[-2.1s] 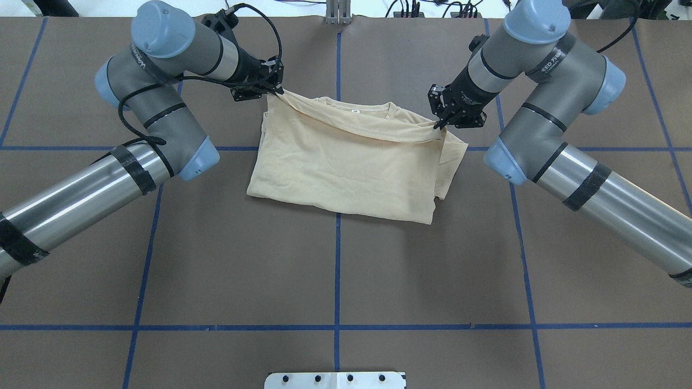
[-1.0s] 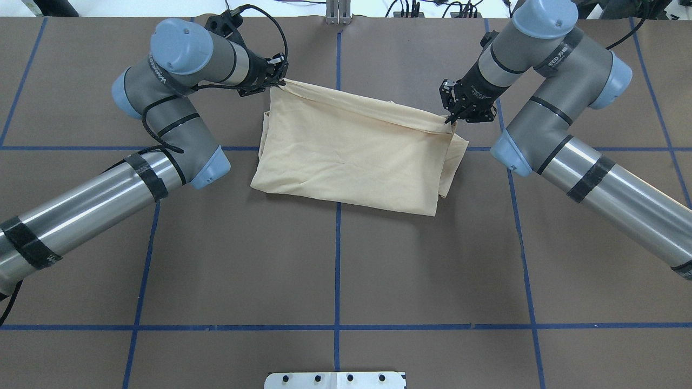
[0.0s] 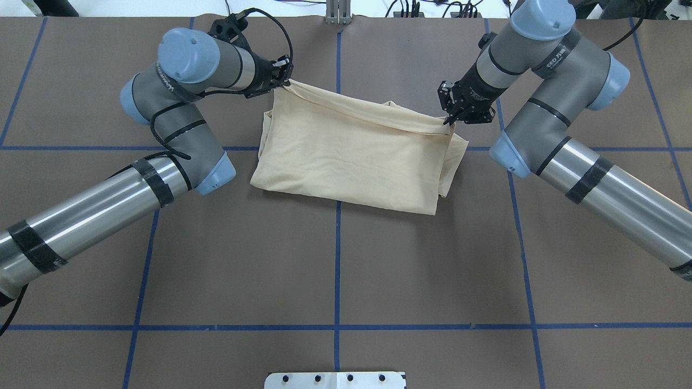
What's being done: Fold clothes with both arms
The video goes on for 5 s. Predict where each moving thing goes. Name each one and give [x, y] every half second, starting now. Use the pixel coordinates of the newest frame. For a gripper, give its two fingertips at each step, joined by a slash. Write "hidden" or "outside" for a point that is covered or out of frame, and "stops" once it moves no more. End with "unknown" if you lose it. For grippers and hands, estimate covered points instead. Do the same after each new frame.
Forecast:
cream T-shirt: [354, 151] [354, 153] [354, 153] [354, 153] [354, 153] [354, 153] [354, 153] [354, 153] [352, 154] [348, 157] [344, 186]
robot's left gripper: [287, 85]/[288, 84] [285, 88]/[292, 83] [271, 93]/[298, 75] [260, 104]/[290, 84] [252, 108]/[285, 85] [253, 109]/[287, 85] [253, 110]/[287, 87] [253, 110]/[286, 87] [251, 111]/[285, 88] [250, 111]/[284, 88] [244, 114]/[277, 90]
robot's right gripper: [445, 124]/[446, 124] [444, 125]/[445, 126] [433, 112]/[462, 129] [429, 125]/[462, 143] [414, 180]/[448, 194] [406, 207]/[441, 219] [409, 201]/[445, 213] [408, 201]/[442, 213] [416, 207]/[429, 212] [415, 215]/[417, 216] [388, 256]/[391, 257]

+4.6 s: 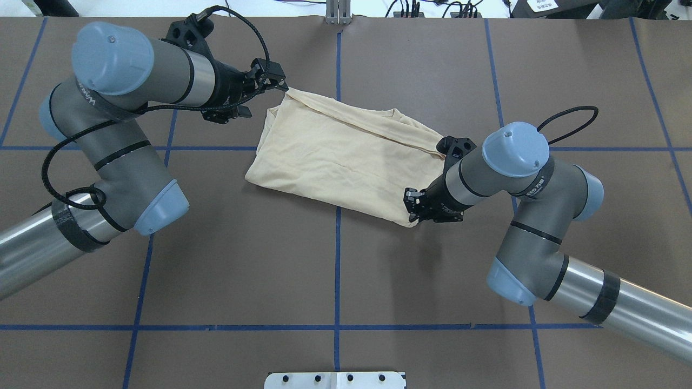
cream T-shirt: [347, 158] [343, 190] [339, 223] [337, 240] stops
robot's left gripper: [250, 111]/[283, 88] [243, 115]/[276, 91] [235, 119]/[268, 96] [231, 125]/[264, 102] [236, 136]/[270, 114] [243, 160]/[275, 141] [241, 174]/[272, 157] [242, 179]/[272, 163] [245, 179]/[272, 165] [244, 180]/[271, 167] [260, 174]/[262, 173]
robot's right gripper: [412, 218]/[414, 219] [383, 264]/[386, 265] [339, 310]/[341, 312] [313, 330]/[317, 331] [302, 308]/[332, 321] [315, 236]/[353, 258] [319, 211]/[357, 234] stops

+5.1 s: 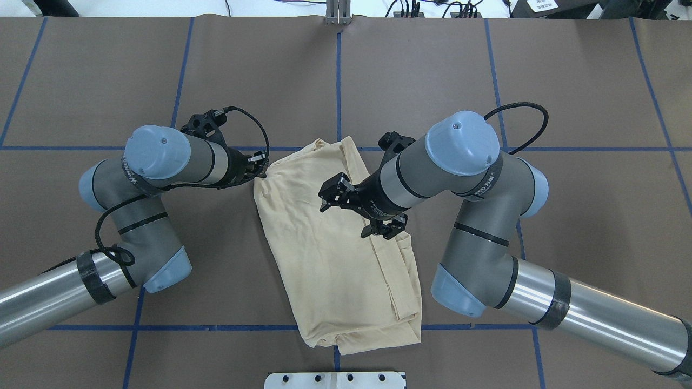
cream T-shirt: [337, 244] [340, 238] [339, 225] [329, 202] [322, 188] stops
robot's left gripper: [263, 173]/[263, 173] [276, 159]/[277, 159] [293, 124]/[294, 124] [288, 101]/[289, 100] [273, 91]/[274, 90] [247, 97]/[267, 83] [205, 117]/[235, 94] [179, 135]/[211, 112] [176, 142]/[208, 119] [178, 147]/[210, 124] [179, 148]/[211, 125]
robot's right gripper: [323, 209]/[361, 233] [327, 207]/[364, 230] [334, 201]/[371, 225] [338, 196]/[374, 220] [338, 196]/[374, 219] [339, 195]/[376, 211] [342, 209]/[382, 212] [332, 234]/[372, 230] [333, 247]/[373, 239] [342, 250]/[381, 238] [345, 249]/[383, 237]

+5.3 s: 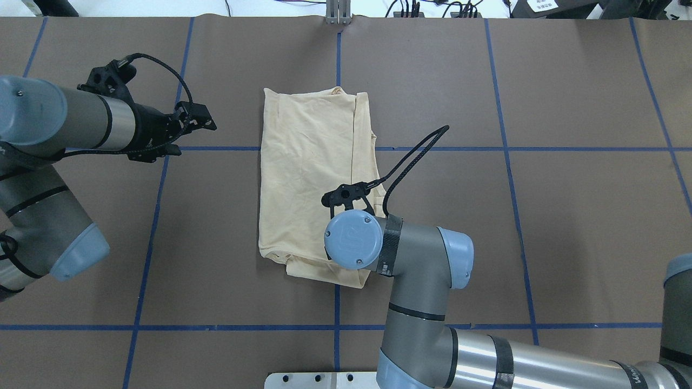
cream T-shirt: [321, 186] [321, 186] [321, 186] [323, 187] [323, 187] [323, 187] [323, 187] [323, 187] [324, 187] [324, 187] [336, 189]
robot's right gripper: [346, 249]/[384, 237] [354, 248]/[391, 235] [369, 235]/[407, 223] [415, 224]/[453, 210] [397, 204]/[438, 190] [355, 186]/[391, 174] [344, 183]/[370, 175] [345, 193]/[365, 186] [358, 194]/[358, 194] [375, 188]/[375, 188] [407, 202]/[407, 202]

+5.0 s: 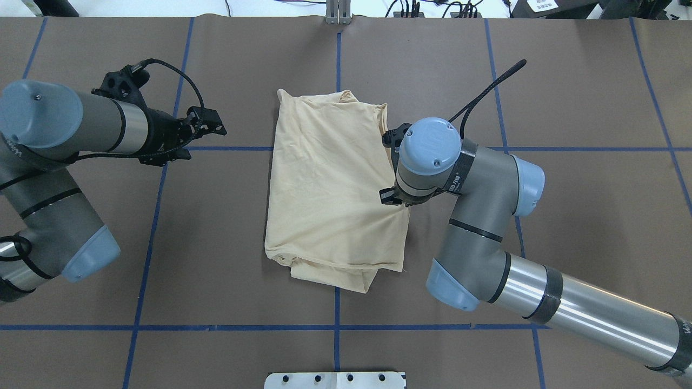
robot's left gripper: [189, 153]/[222, 131] [191, 153]/[223, 131] [202, 160]/[234, 138] [242, 205]/[271, 180] [257, 243]/[286, 219] [260, 254]/[289, 232] [269, 256]/[296, 236] [282, 250]/[289, 245] stops
robot's right gripper: [407, 202]/[407, 202] [395, 192]/[418, 189] [374, 180]/[415, 178] [360, 184]/[403, 189] [355, 187]/[398, 194] [355, 187]/[398, 194] [355, 188]/[398, 194] [355, 190]/[398, 196] [344, 213]/[387, 222] [341, 244]/[381, 259] [354, 252]/[390, 272]

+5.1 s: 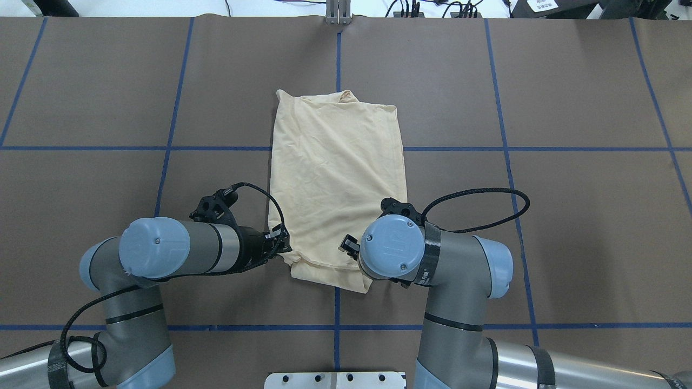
cream T-shirt: [336, 189] [336, 189] [336, 189] [336, 189] [336, 189] [336, 189] [336, 189] [336, 189] [336, 189] [338, 196] [338, 220]
robot's left gripper: [286, 248]/[288, 247] [285, 248]/[287, 247] [285, 248]/[287, 247] [285, 248]/[286, 246] [285, 248]/[287, 246] [285, 248]/[286, 246] [285, 248]/[286, 246] [284, 248]/[286, 247] [284, 248]/[286, 247] [286, 250]/[288, 248] [296, 297]/[298, 296]
robot's right gripper: [355, 254]/[391, 275] [355, 259]/[390, 282] [353, 260]/[388, 283] [353, 261]/[388, 283] [354, 265]/[384, 284] [356, 266]/[382, 284] [356, 267]/[379, 283] [357, 271]/[371, 280] [363, 275]/[364, 276] [367, 280]/[368, 280] [372, 302]/[373, 303]

